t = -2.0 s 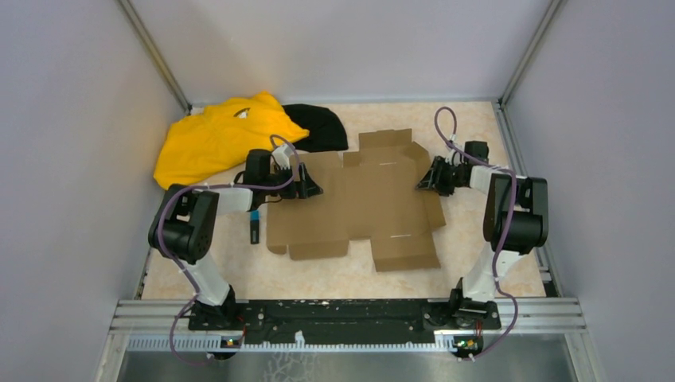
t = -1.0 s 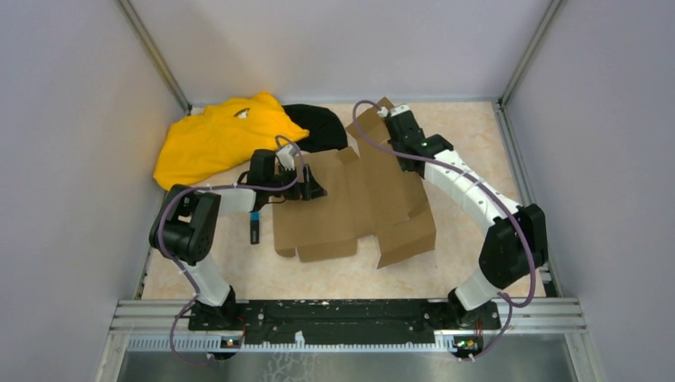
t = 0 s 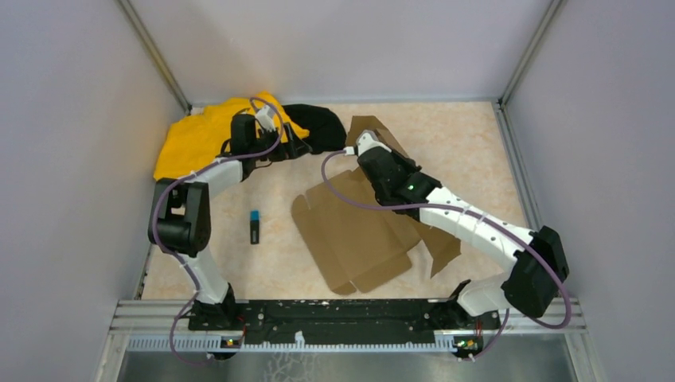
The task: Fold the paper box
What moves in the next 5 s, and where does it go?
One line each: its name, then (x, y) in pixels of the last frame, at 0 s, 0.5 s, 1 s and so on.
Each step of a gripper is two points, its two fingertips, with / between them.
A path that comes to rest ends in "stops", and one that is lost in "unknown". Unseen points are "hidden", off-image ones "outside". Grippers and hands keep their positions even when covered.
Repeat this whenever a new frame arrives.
brown cardboard box: (371, 212) (364, 214) (357, 221) (356, 226) (355, 232) stops
robot's left gripper: (292, 151)/(310, 149) (294, 157)/(310, 154) (298, 154)/(313, 153) (311, 161)/(323, 162) (317, 162)/(328, 165) (322, 153)/(334, 158) (326, 149)/(337, 155) (327, 156)/(337, 162) (327, 174)/(337, 180) (329, 173)/(337, 182) (330, 176)/(336, 187)
robot's right gripper: (412, 160)/(412, 160) (392, 157)/(392, 156) (380, 168)/(381, 167) (381, 167)/(381, 167) (387, 168)/(387, 168) (396, 167)/(396, 167) (399, 167)/(399, 167) (396, 170)/(396, 170) (391, 174)/(391, 174) (387, 177)/(387, 177) (385, 180)/(386, 179)

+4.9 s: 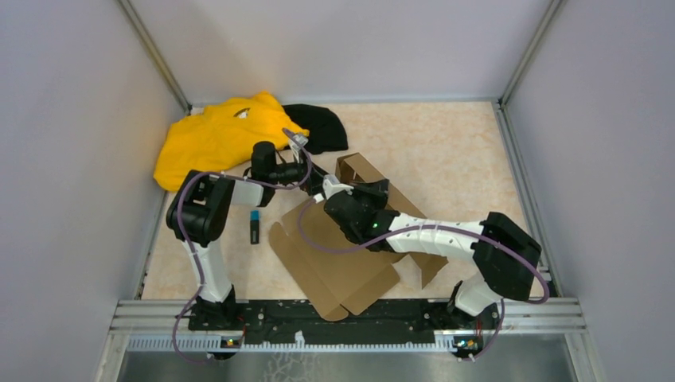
brown cardboard box: (354, 234) (354, 235) (354, 235) (354, 232) (355, 230) (356, 228) (358, 226) (359, 225) (366, 217) (371, 211) (371, 209)
robot's left gripper: (330, 175)/(337, 186) (331, 175)/(336, 188) (339, 178)/(345, 191) (342, 175)/(350, 186) (345, 173)/(353, 181) (349, 171)/(355, 175) (352, 169)/(355, 171) (353, 166)/(357, 168) (340, 162)/(344, 163) (333, 166)/(338, 167) (333, 163)/(341, 165)
robot's right gripper: (386, 179)/(386, 179) (385, 180)/(385, 180) (385, 181)/(385, 180) (385, 181)/(385, 180) (386, 180)/(386, 180) (386, 180)/(386, 180) (388, 180)/(388, 180) (388, 181)/(389, 179) (373, 181)/(379, 174) (399, 147)/(411, 143) (400, 134)/(410, 132)

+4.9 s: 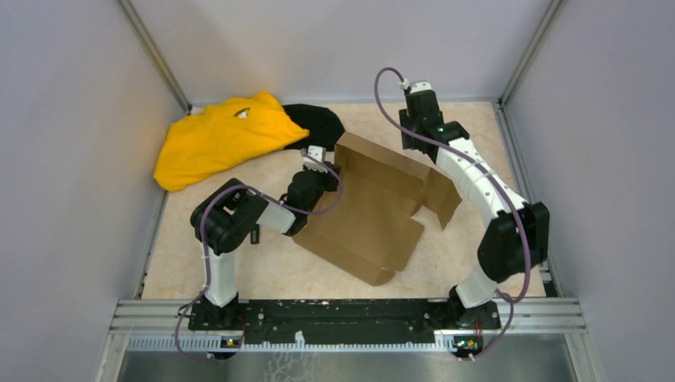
brown cardboard box: (371, 209) (369, 210) (365, 215) (359, 217) (357, 218) (358, 218) (357, 216) (357, 214) (357, 210) (355, 207) (354, 205)
robot's left gripper: (333, 165)/(339, 166) (336, 159)/(344, 161) (340, 159)/(346, 160) (340, 159)/(345, 160) (336, 161)/(341, 162) (330, 163)/(335, 163) (326, 162)/(331, 163) (326, 160)/(332, 161) (332, 155)/(338, 156) (337, 153)/(343, 155) (339, 152)/(346, 153)
robot's right gripper: (408, 140)/(420, 138) (385, 141)/(390, 140) (377, 163)/(381, 163) (379, 176)/(383, 175) (395, 178)/(400, 177) (425, 186)/(434, 187) (437, 188)/(446, 191) (432, 194)/(441, 196) (428, 194)/(437, 196) (424, 193)/(433, 194) (422, 200)/(431, 201)

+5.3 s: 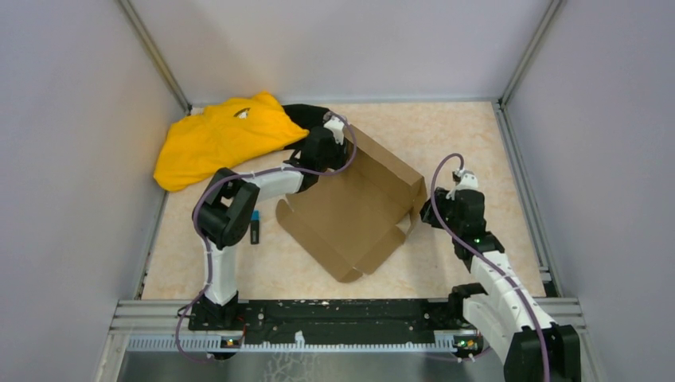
brown cardboard box: (354, 204) (349, 200) (349, 198) (353, 196) (361, 192) (370, 188) (378, 184) (380, 184) stops
robot's left gripper: (341, 153)/(348, 155) (345, 152)/(352, 154) (343, 147)/(350, 149) (338, 147)/(345, 150) (340, 149)/(347, 152) (342, 151)/(348, 154) (345, 152)/(351, 156) (341, 157)/(353, 164) (339, 164)/(351, 172) (337, 162)/(349, 171) (338, 160)/(346, 166)
robot's right gripper: (421, 206)/(431, 209) (416, 211)/(430, 214) (417, 214)/(431, 218) (413, 214)/(425, 218) (410, 206)/(423, 210) (412, 185)/(427, 188) (415, 171)/(432, 173) (417, 157)/(435, 160) (438, 151)/(454, 159) (457, 153)/(468, 167) (464, 147)/(474, 161)

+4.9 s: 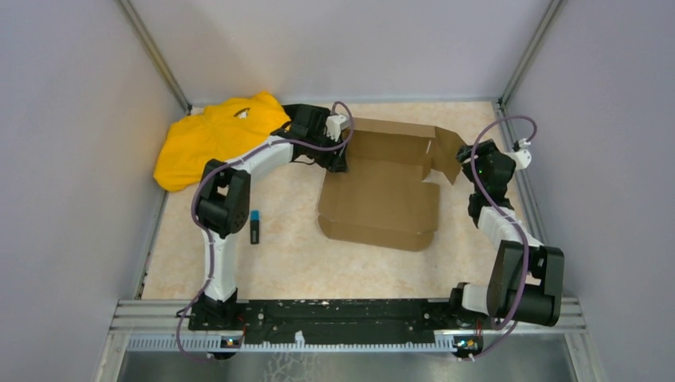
robot's left gripper: (337, 163)/(347, 170) (337, 160)/(342, 164) (333, 157)/(345, 163) (331, 160)/(344, 165) (342, 149)/(353, 152) (340, 146)/(344, 146) (343, 129)/(348, 130) (320, 158)/(343, 163) (332, 143)/(355, 148) (344, 139)/(351, 140) (348, 136)/(349, 136)
robot's right gripper: (464, 147)/(474, 161) (472, 146)/(483, 161) (473, 152)/(485, 167) (467, 160)/(479, 174) (468, 158)/(479, 172) (467, 162)/(479, 176) (470, 156)/(484, 170) (462, 163)/(483, 183) (460, 170)/(482, 189) (458, 172)/(479, 189) (457, 175)/(478, 193)

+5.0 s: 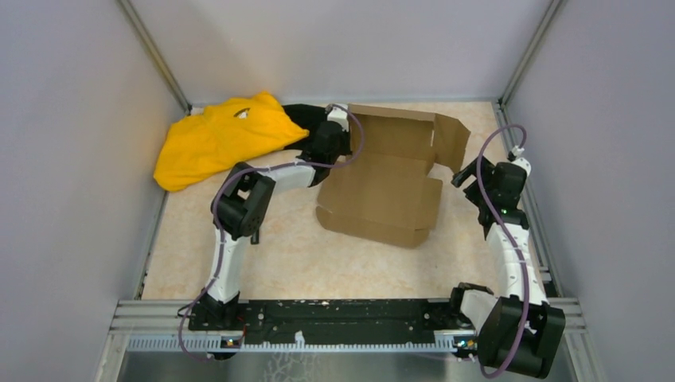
brown cardboard box: (387, 174) (367, 184) (354, 196) (352, 206) (349, 211) (351, 212) (355, 214) (362, 219) (368, 226) (373, 225) (377, 224)
robot's left gripper: (348, 136)/(349, 136) (327, 138)/(327, 138) (318, 156)/(319, 156) (323, 165)/(323, 165) (324, 170)/(324, 170) (325, 174)/(325, 174) (330, 178)/(330, 178) (329, 185)/(330, 185) (330, 193)/(330, 193) stops
robot's right gripper: (457, 175)/(478, 193) (469, 161)/(492, 179) (456, 166)/(475, 179) (431, 178)/(444, 183) (426, 174)/(437, 178) (416, 176)/(427, 178) (409, 182)/(420, 184) (407, 189)/(419, 191) (405, 198)/(416, 199) stops

